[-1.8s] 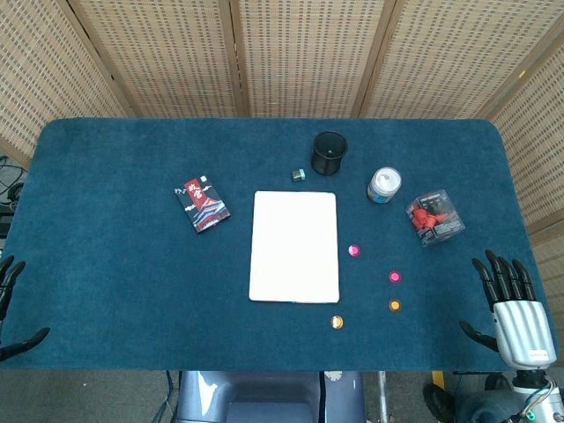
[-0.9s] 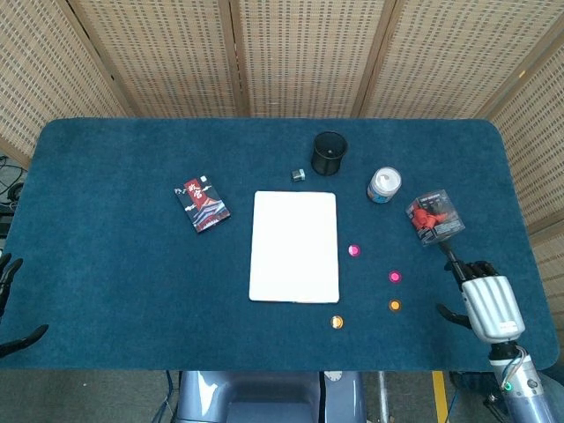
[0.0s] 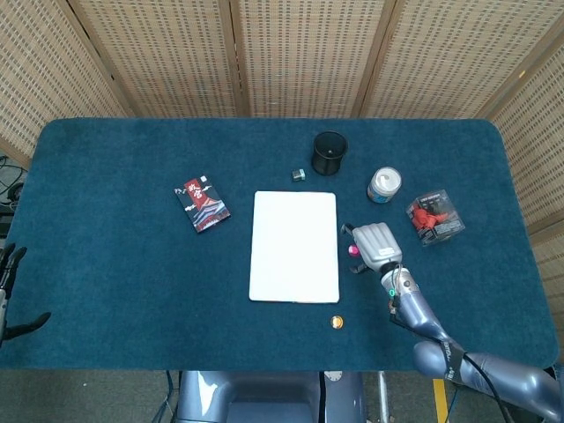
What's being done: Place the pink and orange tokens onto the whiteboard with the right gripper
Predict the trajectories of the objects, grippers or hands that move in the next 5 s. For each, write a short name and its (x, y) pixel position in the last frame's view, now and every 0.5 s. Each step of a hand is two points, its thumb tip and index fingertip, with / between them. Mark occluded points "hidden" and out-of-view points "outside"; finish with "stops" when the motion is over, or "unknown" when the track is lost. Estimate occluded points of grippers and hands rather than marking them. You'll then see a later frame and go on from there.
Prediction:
pink round token: (353, 250) (353, 250) (353, 250) (353, 250) (354, 252) (340, 246) (303, 246) (279, 255) (274, 261) stops
left robot hand: (50, 313)/(26, 248) (51, 312)/(28, 248) (53, 313)/(30, 248) (55, 314)/(32, 249) (56, 314)/(34, 249) (56, 314)/(35, 249) (55, 313)/(32, 247) (54, 312)/(30, 247) (56, 314)/(33, 248) (59, 317)/(38, 250) (59, 317)/(38, 250)
right robot hand: (352, 270)/(342, 232) (355, 263)/(347, 235) (355, 260)/(350, 241) (355, 258)/(351, 244) (356, 258)/(353, 246) (343, 253)/(340, 239) (306, 253)/(304, 239) (284, 264)/(278, 241) (309, 271)/(299, 240) (368, 276)/(361, 249) (393, 285)/(388, 265)

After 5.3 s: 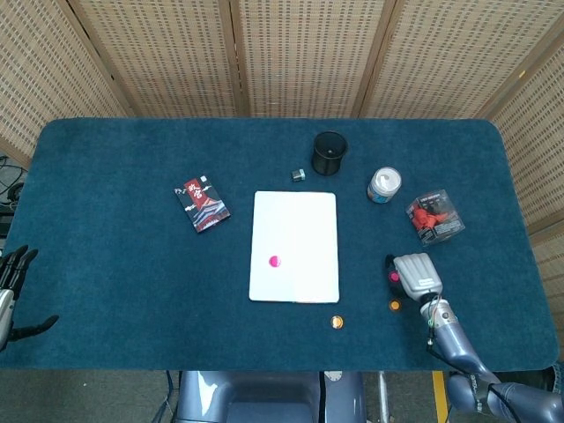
pink round token: (395, 277) (395, 277) (394, 278) (379, 273) (343, 259) (313, 251) stops
right robot hand: (393, 285)/(389, 268) (396, 284)/(393, 271) (396, 285)/(393, 272) (383, 280)/(379, 266) (348, 267)/(344, 252) (319, 261)/(316, 243) (332, 271)/(327, 245) (379, 299)/(375, 275) (395, 310)/(393, 290) (394, 314)/(391, 295) (394, 313)/(390, 298)

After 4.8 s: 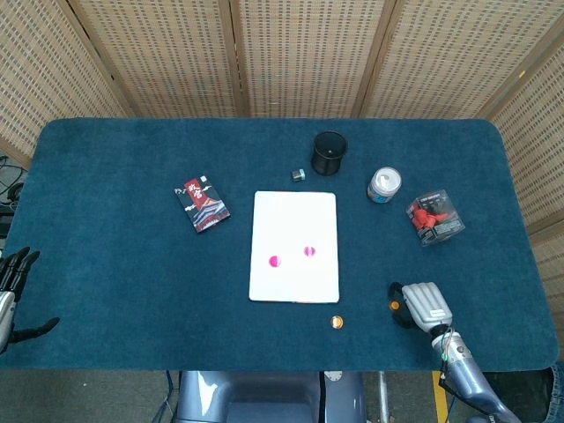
orange round token: (395, 305) (395, 305) (394, 308) (373, 292) (330, 282) (305, 276) stops
right robot hand: (394, 314)/(390, 298) (393, 313)/(390, 299) (392, 315)/(390, 300) (371, 300)/(368, 285) (329, 290)/(325, 273) (307, 287)/(302, 268) (329, 307)/(321, 282) (349, 335)/(340, 312) (343, 332)/(336, 311) (341, 331)/(334, 313) (340, 332)/(335, 317)

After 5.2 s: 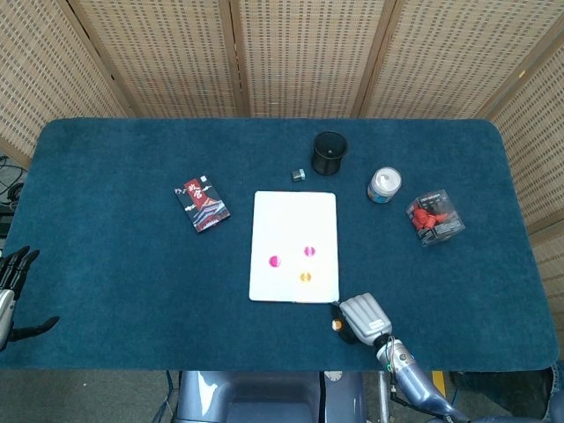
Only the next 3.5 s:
orange round token: (337, 325) (320, 316) (296, 301) (284, 290) (281, 286) (278, 286) stops
right robot hand: (340, 332)/(336, 318) (323, 323)/(319, 308) (300, 308)/(295, 293) (287, 297)/(282, 283) (284, 294)/(279, 279) (281, 293)/(277, 279) (279, 293)/(273, 274) (276, 293)/(267, 266)

